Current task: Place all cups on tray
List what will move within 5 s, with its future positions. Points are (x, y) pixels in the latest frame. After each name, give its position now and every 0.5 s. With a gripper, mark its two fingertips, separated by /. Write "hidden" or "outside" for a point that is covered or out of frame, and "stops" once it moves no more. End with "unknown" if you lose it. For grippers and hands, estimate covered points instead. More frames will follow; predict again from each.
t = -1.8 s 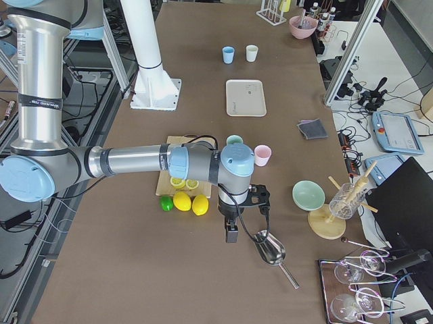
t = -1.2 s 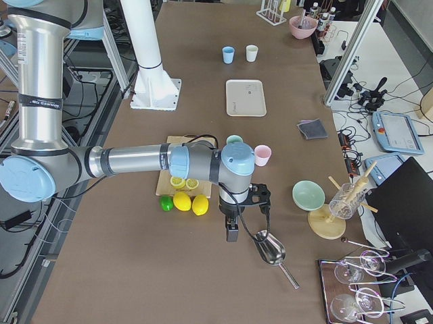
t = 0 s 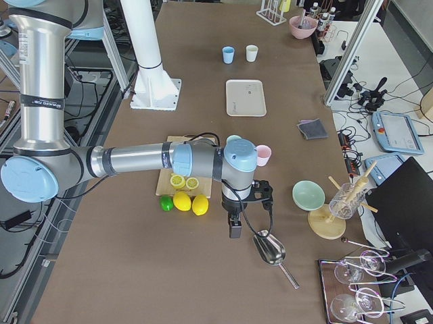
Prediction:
robot's right gripper: (230, 212)/(233, 236) (230, 212)/(233, 235) (232, 205)/(235, 229) (236, 202)/(240, 226) (243, 197)/(247, 221) (255, 167)/(258, 188) (252, 135)/(253, 153) (240, 133)/(240, 149) (236, 138)/(236, 154) (232, 143)/(233, 156) (235, 143)/(235, 146)

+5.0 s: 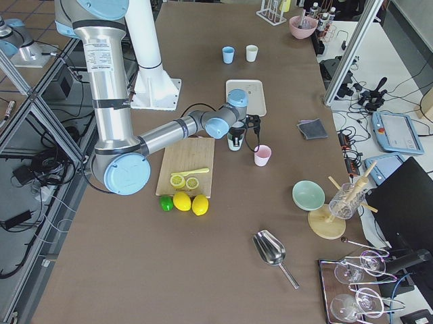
green cup: (235, 141) (241, 119) (248, 98) (250, 89) (248, 91) (247, 94) (246, 96) (245, 97) (245, 100) stops
blue cup: (228, 55) (228, 55) (228, 55) (228, 55) (228, 55) (228, 55) (228, 55) (228, 54) (227, 54) (230, 55) (240, 59)
robot's left gripper: outside outside (253, 12)/(253, 16) (244, 29)/(244, 33) (238, 39)/(237, 43) (233, 44)/(233, 49) (231, 45)/(230, 50) (227, 48)/(226, 52) (225, 51)/(225, 51) (229, 50)/(229, 50) (241, 52)/(241, 52)
robot's right gripper: (235, 143)/(235, 146) (243, 119)/(243, 119) (249, 95)/(249, 95) (253, 92)/(253, 93) (250, 96)/(250, 96) (246, 98)/(246, 98) (246, 100)/(246, 100) (246, 100)/(246, 101) (245, 101)/(245, 101) (246, 93)/(246, 101) (255, 88)/(254, 101)

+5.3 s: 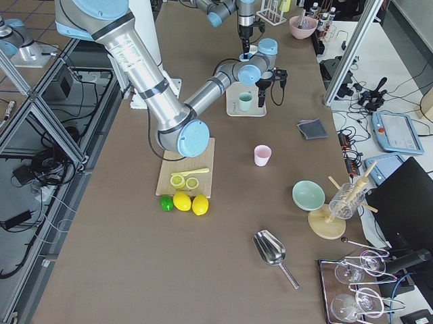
pink cup: (262, 155) (262, 155) (262, 155) (262, 155) (263, 154) (264, 146) (265, 138) (266, 129) (264, 112) (262, 94) (262, 93)
blue cup: (245, 61) (241, 69) (238, 77) (235, 82) stops
robot's left gripper: (245, 58)/(245, 58) (237, 71)/(237, 71) (233, 76)/(233, 77) (236, 71)/(236, 75) (241, 61)/(242, 68) (243, 57)/(244, 64) (245, 49)/(246, 56) (253, 37)/(253, 44) (259, 35)/(257, 42) (258, 37)/(257, 43) (256, 39)/(254, 46)
robot's right gripper: (261, 93)/(260, 106) (268, 108)/(268, 123) (272, 126)/(273, 141) (271, 139)/(273, 154) (266, 151)/(268, 165) (264, 156)/(266, 170) (262, 156)/(263, 159) (267, 134)/(267, 135) (265, 105)/(265, 106) (261, 97)/(261, 98) (260, 97)/(260, 98)

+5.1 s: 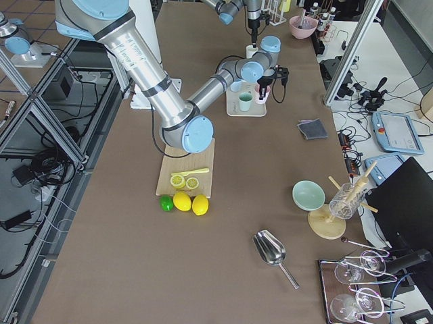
cream cup: (252, 53) (254, 54) (255, 55) (258, 56) (261, 58) (257, 68) (253, 79) (252, 81) stops
robot's left gripper: (255, 40)/(254, 47) (252, 46)/(251, 52) (253, 52)/(253, 52) (261, 52)/(261, 52) (260, 55)/(260, 55) (254, 64)/(254, 64) (252, 74)/(252, 75) (252, 76)/(252, 78) (263, 53)/(262, 61) (274, 28)/(273, 36) (274, 13)/(273, 21)
robot's right gripper: (260, 98)/(260, 99) (259, 102)/(259, 102) (258, 102)/(258, 103) (257, 101)/(257, 102) (258, 103)/(258, 104) (270, 87)/(269, 98) (277, 87)/(276, 101) (278, 98)/(279, 113) (279, 105)/(281, 121) (284, 125)/(288, 141) (276, 153)/(282, 172)

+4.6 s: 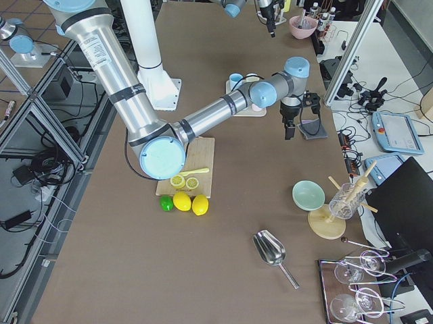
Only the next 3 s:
robot's left gripper: (275, 25)/(274, 33) (273, 10)/(272, 18) outside outside stops
robot's right gripper: (285, 129)/(289, 145) (273, 159)/(280, 177) (249, 196)/(257, 219) (235, 209)/(240, 233) stops

